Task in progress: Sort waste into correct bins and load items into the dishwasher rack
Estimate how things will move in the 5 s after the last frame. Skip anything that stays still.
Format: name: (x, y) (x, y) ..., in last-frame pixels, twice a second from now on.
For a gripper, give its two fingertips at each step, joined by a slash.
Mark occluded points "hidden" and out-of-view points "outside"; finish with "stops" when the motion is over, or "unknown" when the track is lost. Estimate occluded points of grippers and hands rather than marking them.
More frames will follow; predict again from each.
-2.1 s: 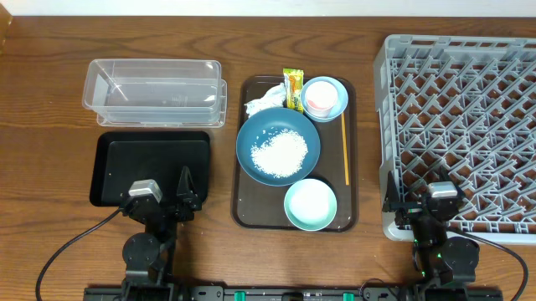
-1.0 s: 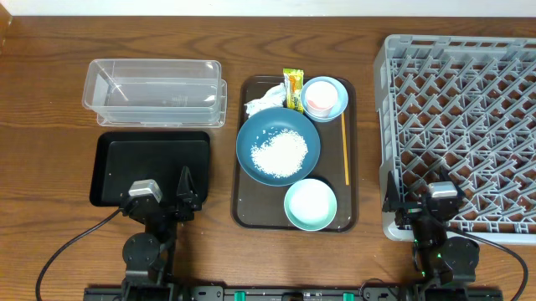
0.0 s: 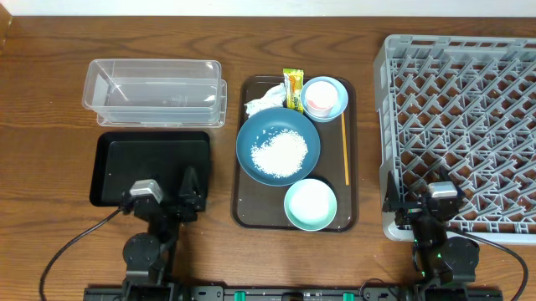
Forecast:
white rice: (281, 154) (281, 154) (281, 154) (281, 154) (281, 154) hidden (281, 154) (281, 154) (281, 154) (282, 151) (284, 143)
robot's left gripper: (157, 173)/(192, 169) (226, 186)/(240, 198) (217, 193)/(241, 194) (201, 161)/(234, 159) (250, 150)/(289, 164) (296, 144)/(328, 159) (300, 147)/(325, 159) (304, 155)/(322, 166) (305, 154)/(318, 162) (313, 158)/(316, 159) (321, 150)/(322, 151)

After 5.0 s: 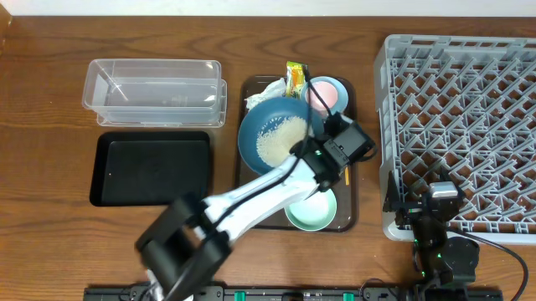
dark blue plate: (281, 137) (240, 133) (221, 135) (207, 139) (193, 145) (180, 152) (167, 150) (154, 154) (154, 158) (158, 162) (186, 147)
white rice: (284, 143) (243, 139) (219, 145) (199, 152) (183, 161) (169, 171) (162, 173) stops
robot's left gripper: (321, 150)/(322, 151) (292, 139)/(294, 139) (252, 122)/(253, 122) (230, 116)/(231, 115) (204, 119)/(205, 119) (180, 127)/(180, 127) (155, 129)/(155, 129) (135, 131)/(134, 130) (137, 136)/(137, 135) (139, 138)/(139, 137) (181, 142)/(181, 142)

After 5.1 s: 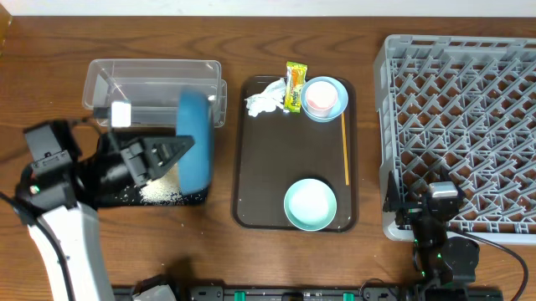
dark blue plate: (193, 142) (245, 121) (260, 130) (269, 137) (274, 142) stops
robot's left gripper: (192, 138)/(192, 138) (273, 122)/(273, 122) (303, 130)/(304, 130) (311, 135)/(312, 135) (314, 146)/(316, 146) (316, 155)/(331, 157) (254, 133)/(286, 133) (106, 166)/(142, 139) (99, 174)/(133, 145) stops
robot's right gripper: (391, 171)/(438, 168) (391, 171)/(438, 168) (391, 171)/(438, 168) (391, 171)/(438, 168) (391, 171)/(438, 168) (391, 171)/(438, 168) (391, 171)/(438, 168) (391, 171)/(438, 168) (355, 193)/(381, 177) (352, 209)/(361, 187) (335, 194)/(358, 185)

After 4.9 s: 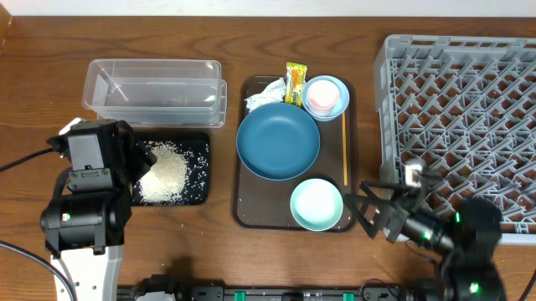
mint green bowl: (317, 204) (317, 204) (317, 204) (317, 204) (317, 204) (317, 204) (317, 204) (317, 204) (317, 204) (313, 201) (376, 147)
robot's right gripper: (344, 194)/(361, 184) (295, 207)/(332, 185) (259, 219)/(295, 197) (262, 226)/(297, 204) (275, 215)/(304, 201) (278, 210)/(303, 201) (287, 210)/(303, 204) (289, 211)/(304, 207) (293, 210)/(300, 208) (291, 205)/(291, 205) (337, 147)/(337, 147)

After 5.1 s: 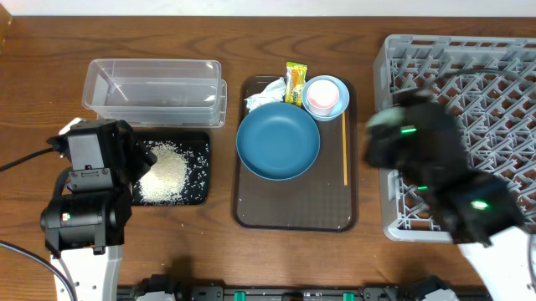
mint green bowl: (394, 132) (453, 88) (448, 66) (437, 71) (429, 75) (428, 77) (432, 78) (425, 72) (416, 66) stops
robot's right gripper: (379, 128)/(379, 128) (434, 80)/(434, 80) (444, 50)/(444, 50) (435, 70)/(435, 70) (421, 72)/(421, 72) (428, 73)/(428, 74) (461, 67)/(460, 69) (499, 54)/(499, 57) (479, 37)/(487, 48) (433, 43)/(474, 55) (400, 54)/(432, 53)

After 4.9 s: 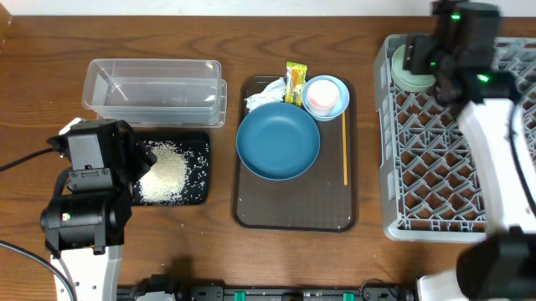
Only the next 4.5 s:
mint green bowl: (416, 67) (416, 67) (417, 67) (421, 67) (438, 65) (460, 68) (442, 85) (424, 102) (432, 107) (444, 123)
robot's right gripper: (407, 45)/(442, 45) (384, 64)/(405, 62) (385, 74)/(398, 72) (393, 72)/(393, 72) (422, 59)/(422, 59) (457, 62)/(457, 62) (434, 89)/(434, 89) (430, 97)/(430, 97) (452, 104)/(453, 108) (489, 99)/(497, 108)

